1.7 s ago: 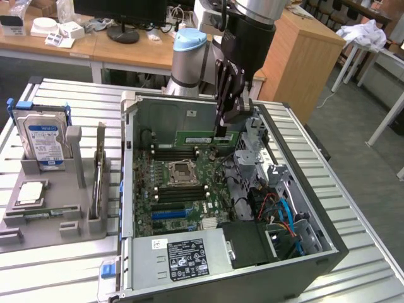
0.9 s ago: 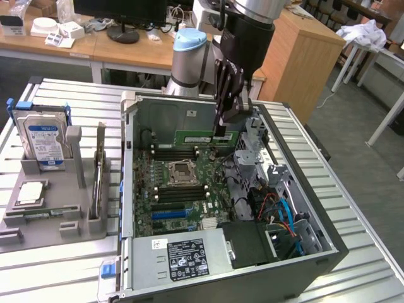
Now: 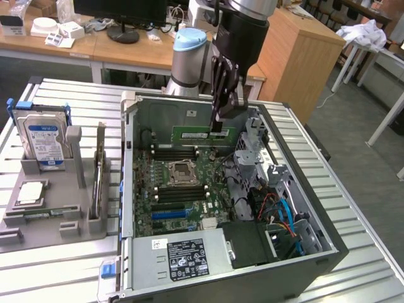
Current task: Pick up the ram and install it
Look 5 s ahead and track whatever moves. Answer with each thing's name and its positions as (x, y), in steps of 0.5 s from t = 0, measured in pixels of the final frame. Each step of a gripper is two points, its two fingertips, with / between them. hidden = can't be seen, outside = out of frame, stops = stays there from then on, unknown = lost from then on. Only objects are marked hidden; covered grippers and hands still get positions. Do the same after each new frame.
green RAM stick: (203, 134) (202, 132) (201, 129) (200, 127) (199, 124) (198, 122) (198, 121) (197, 121) (197, 123) (196, 126) (196, 130)
black robot gripper: (217, 133)/(216, 129) (215, 130)/(214, 127) (214, 127)/(213, 124) (213, 125)/(212, 122) (212, 122)/(211, 119) (210, 120)/(210, 117) (210, 119)/(209, 116) (209, 120)/(209, 117) (209, 122)/(208, 119) (208, 125)/(208, 122) (207, 129)/(207, 125)

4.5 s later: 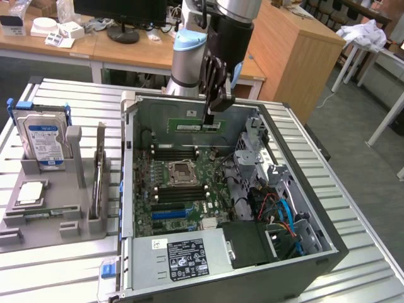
green RAM stick: (196, 126) (196, 130) (195, 133) (194, 137) (194, 140) (193, 142) stops
black robot gripper: (208, 125)/(208, 122) (207, 129)/(207, 125) (207, 132)/(206, 129) (206, 135)/(205, 133) (205, 138)/(205, 135) (205, 140)/(204, 138) stops

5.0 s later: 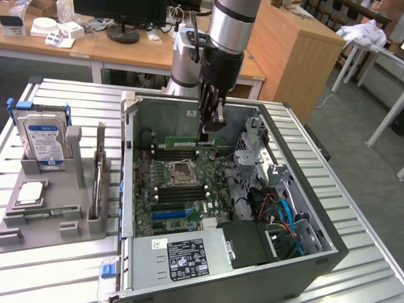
green RAM stick: (192, 143) (192, 144) (192, 144) (191, 144) (191, 144) (191, 146) (190, 150) (189, 152) (189, 154) (189, 157) (189, 159)
black robot gripper: (203, 142)/(203, 139) (203, 142)/(202, 139) (203, 143)/(202, 140) (203, 143)/(202, 140) (202, 143)/(202, 140) (202, 145)/(202, 142) (201, 148)/(201, 145) (201, 150)/(200, 148) (200, 153)/(200, 150) (199, 155)/(199, 152) (199, 157)/(199, 155)

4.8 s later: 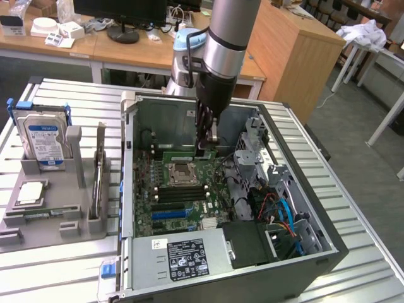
green RAM stick: (189, 158) (188, 160) (188, 162) (188, 163) (188, 165) (187, 167) (187, 168) (187, 169) stops
black robot gripper: (199, 157)/(199, 154) (199, 159)/(198, 156) (199, 161)/(198, 158) (198, 163)/(198, 160) (198, 165)/(197, 162) (197, 166)/(197, 163) (197, 167)/(197, 164) (197, 168)/(197, 165) stops

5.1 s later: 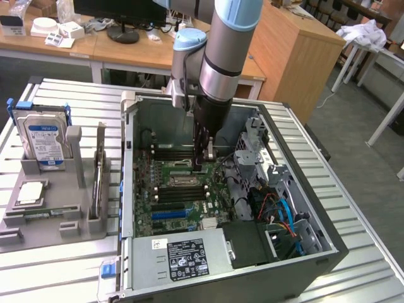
green RAM stick: (187, 172) (187, 172) (187, 174) (187, 176) (186, 178) (186, 180) (186, 181) (185, 183) stops
black robot gripper: (197, 171)/(196, 169) (197, 172)/(196, 169) (197, 173)/(196, 171) (196, 175)/(196, 173) (196, 177)/(196, 175) (196, 179)/(196, 176) (195, 181)/(195, 178) (195, 182)/(195, 180) stops

